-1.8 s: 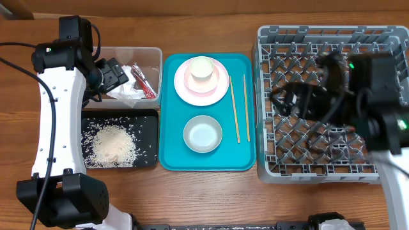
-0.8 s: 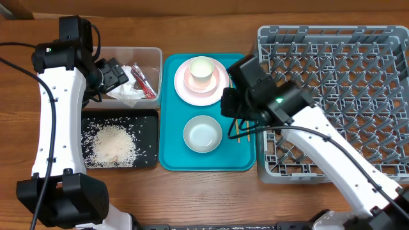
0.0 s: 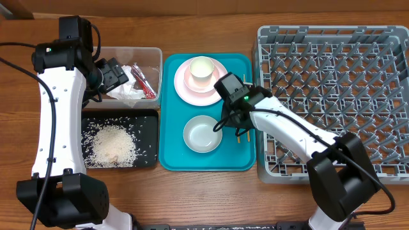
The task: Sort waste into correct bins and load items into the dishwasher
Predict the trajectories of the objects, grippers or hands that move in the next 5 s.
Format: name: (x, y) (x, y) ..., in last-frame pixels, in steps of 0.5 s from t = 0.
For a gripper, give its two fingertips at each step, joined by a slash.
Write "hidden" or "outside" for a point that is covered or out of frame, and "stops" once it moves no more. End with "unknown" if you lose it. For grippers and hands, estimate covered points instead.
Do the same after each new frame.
robot's right gripper: (230, 120)/(239, 121) (229, 130)/(238, 131) (228, 126)/(238, 126) (225, 122)/(236, 121) (222, 123)/(238, 121) (220, 123)/(238, 121) (221, 122)/(237, 121) (221, 121)/(237, 120) (226, 119)/(235, 119) stops

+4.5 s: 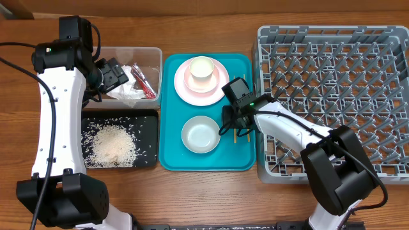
wooden chopstick: (235, 109) (235, 109) (235, 109) (236, 109) (235, 109) (232, 109) (245, 89) (269, 88) (286, 90) (279, 102) (279, 102)
robot's right gripper: (225, 120)/(235, 120) (225, 120)/(235, 120) (225, 120)/(234, 119) (224, 120)/(233, 120) (227, 118)/(236, 118) (231, 117)/(231, 117) (246, 93)/(246, 93) (286, 85)/(286, 85) (287, 93)/(288, 93) (280, 94)/(286, 94) (240, 99)/(256, 100)

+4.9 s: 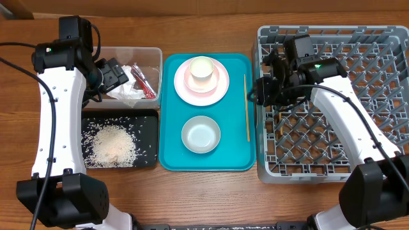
wooden chopstick: (246, 108) (246, 108) (246, 108) (246, 108) (246, 108) (246, 108) (244, 107) (240, 107) (239, 107) (239, 107) (234, 108)
robot's right gripper: (247, 99)/(260, 99) (223, 110)/(233, 110) (234, 111)/(241, 111) (238, 109)/(249, 110) (238, 115)/(248, 115) (233, 119)/(247, 120) (232, 120)/(242, 121) (233, 121)/(238, 121) (234, 123)/(239, 123) (233, 127)/(237, 127) (233, 128)/(234, 128)

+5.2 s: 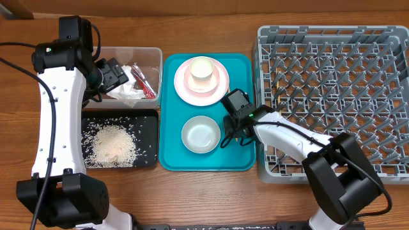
wooden chopstick: (232, 108) (244, 95) (262, 86) (281, 77) (286, 85) (286, 88) (280, 93) (280, 93) (278, 94) stops
robot's right gripper: (234, 129)/(235, 129) (246, 112)/(246, 112) (259, 91)/(259, 91) (286, 94)/(286, 94) (289, 105)/(289, 105) (288, 105)/(291, 105) (283, 105)/(289, 104) (265, 107)/(276, 107) (262, 115)/(271, 116) (255, 116)/(261, 116) (252, 119)/(260, 119)

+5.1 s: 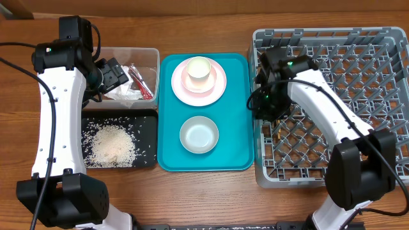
light grey bowl: (199, 135) (199, 135) (199, 135) (199, 135) (199, 135) (199, 135) (199, 135) (202, 134) (204, 133) (207, 132) (208, 131)
robot's right gripper: (253, 117)/(262, 117) (220, 102)/(246, 103) (187, 126)/(194, 124) (168, 145)/(177, 142) (176, 142)/(185, 140) (175, 142)/(182, 139) (178, 143)/(186, 140) (181, 145)/(189, 143) (183, 148)/(191, 145) (191, 145)/(198, 143) (193, 145)/(201, 142)

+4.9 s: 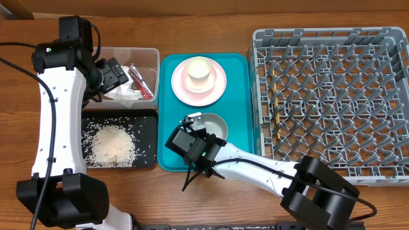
light grey bowl: (208, 131) (208, 131) (210, 133) (212, 134) (213, 136) (235, 105) (257, 74) (279, 43) (286, 51) (294, 55) (296, 57)
robot's right gripper: (193, 145)/(201, 142) (192, 146)/(200, 141) (191, 146)/(195, 143) (194, 149)/(200, 146) (198, 148)/(198, 148) (200, 90)/(200, 90) (282, 23)/(282, 23) (282, 40)/(282, 40) (295, 43)/(294, 44) (316, 39)/(311, 47) (343, 46)/(340, 58)

